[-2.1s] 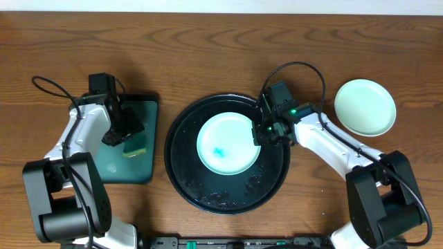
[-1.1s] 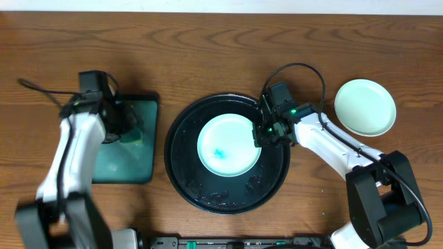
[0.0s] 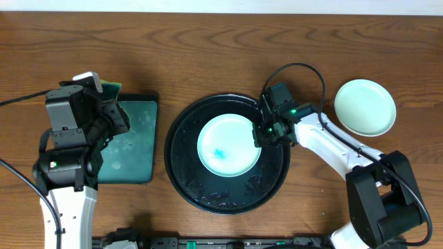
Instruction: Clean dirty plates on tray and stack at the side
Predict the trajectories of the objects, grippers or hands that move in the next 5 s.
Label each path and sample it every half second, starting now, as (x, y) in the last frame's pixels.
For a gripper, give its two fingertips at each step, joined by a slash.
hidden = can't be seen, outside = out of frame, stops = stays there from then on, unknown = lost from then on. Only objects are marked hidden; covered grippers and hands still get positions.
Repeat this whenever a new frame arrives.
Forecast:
green and yellow sponge: (109, 91) (109, 91) (118, 107) (132, 134) (146, 137) (178, 136) (197, 141) (207, 148) (222, 149) (222, 150) (199, 150)
mint green plate: (229, 145) (229, 145) (229, 145) (229, 145) (228, 146) (227, 146) (215, 148) (214, 150) (216, 150) (215, 149) (212, 148)
robot's left gripper: (112, 107)/(114, 106) (112, 106)/(114, 105) (117, 110)/(119, 110) (131, 133)/(133, 132) (131, 134)/(133, 133) (174, 133)/(175, 133) (204, 137)/(206, 137) (202, 148)/(204, 147) (236, 153)/(238, 152) (227, 151)/(229, 150) (186, 150)/(188, 150)
robot's right gripper: (257, 139)/(257, 139) (257, 139)/(257, 139) (257, 139)/(257, 139) (257, 139)/(257, 139) (257, 139)/(257, 139) (255, 139)/(255, 139) (241, 142)/(241, 142) (241, 142)/(241, 142) (245, 142)/(245, 142) (243, 145)/(243, 145) (239, 144)/(239, 144)

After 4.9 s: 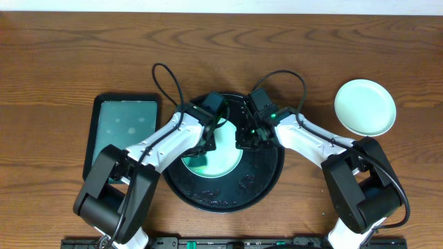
green and yellow sponge: (197, 149) (204, 156) (199, 149) (194, 142) (190, 135) (208, 144) (221, 149) (203, 139) (153, 139) (143, 140) (132, 141)
robot's left gripper: (192, 150)/(193, 150) (209, 160)/(211, 160) (232, 153)/(233, 153) (210, 127)/(211, 127) (181, 136)/(182, 135) (202, 153)/(204, 153) (229, 152)/(231, 152) (205, 130)/(207, 130) (139, 131)/(141, 130) (123, 138)/(124, 137) (120, 139)/(138, 130)

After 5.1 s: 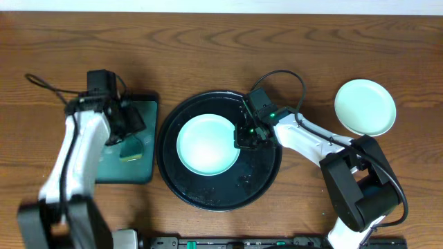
mint green plate: (208, 145) (217, 154) (216, 172) (195, 136) (218, 131) (224, 153) (225, 170) (226, 140) (227, 115) stops
robot's left gripper: (119, 133)/(139, 123) (126, 138)/(155, 129) (126, 141)/(155, 132) (125, 142)/(155, 133) (113, 144)/(141, 132) (82, 165)/(105, 143) stops
robot's right gripper: (237, 144)/(237, 144) (247, 154)/(247, 154) (246, 170)/(246, 170) (224, 124)/(224, 124) (245, 122)/(245, 122) (286, 150)/(286, 150) (246, 155)/(246, 155) (246, 116)/(246, 116) (257, 106)/(257, 106) (245, 100)/(245, 100) (229, 101)/(229, 101)

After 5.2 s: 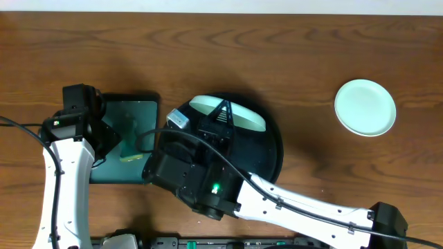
mint green plate: (227, 113) (226, 117) (221, 124) (214, 136) (248, 104) (333, 84) (375, 99) (375, 112) (364, 103) stops
robot's left gripper: (83, 165)/(105, 143) (83, 165)/(106, 143) (83, 165)/(106, 143) (85, 164)/(107, 142) (85, 164)/(107, 142) (85, 164)/(107, 142) (85, 164)/(107, 142) (85, 164)/(107, 142) (85, 166)/(107, 143) (85, 166)/(107, 143) (94, 150)/(118, 131)
robot's right gripper: (227, 103)/(227, 103) (229, 104)/(229, 104) (224, 112)/(224, 112) (227, 129)/(227, 129) (266, 98)/(266, 98) (367, 95)/(367, 95) (405, 130)/(405, 130) (398, 134)/(398, 134) (378, 122)/(382, 127) (381, 125)/(385, 129) (366, 86)/(373, 89)

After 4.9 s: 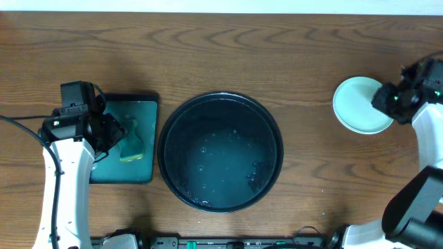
robot's left gripper: (92, 153)/(115, 133) (92, 126)/(124, 113) (90, 173)/(129, 170) (84, 198)/(124, 196) (85, 198)/(124, 197) (87, 207)/(126, 205) (73, 159)/(115, 157) (86, 135)/(124, 134) (94, 131)/(130, 131) (115, 137)/(145, 136) (117, 143)/(146, 141)
robot's right gripper: (373, 97)/(379, 100) (365, 66)/(388, 64) (363, 80)/(416, 73) (352, 105)/(399, 100) (346, 121)/(391, 116) (344, 126)/(388, 122) stops

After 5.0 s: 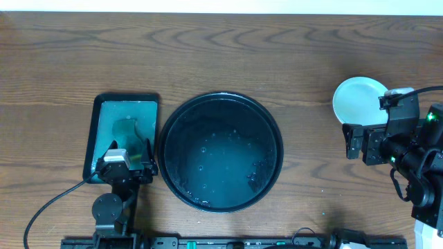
robot's right gripper: (344, 126)/(388, 122) (344, 126)/(388, 122) (344, 126)/(388, 122) (344, 126)/(388, 122) (344, 126)/(388, 122) (344, 126)/(388, 122) (344, 126)/(388, 122) (345, 124)/(389, 120) (327, 121)/(369, 112) (309, 138)/(347, 128) (312, 139)/(346, 134)

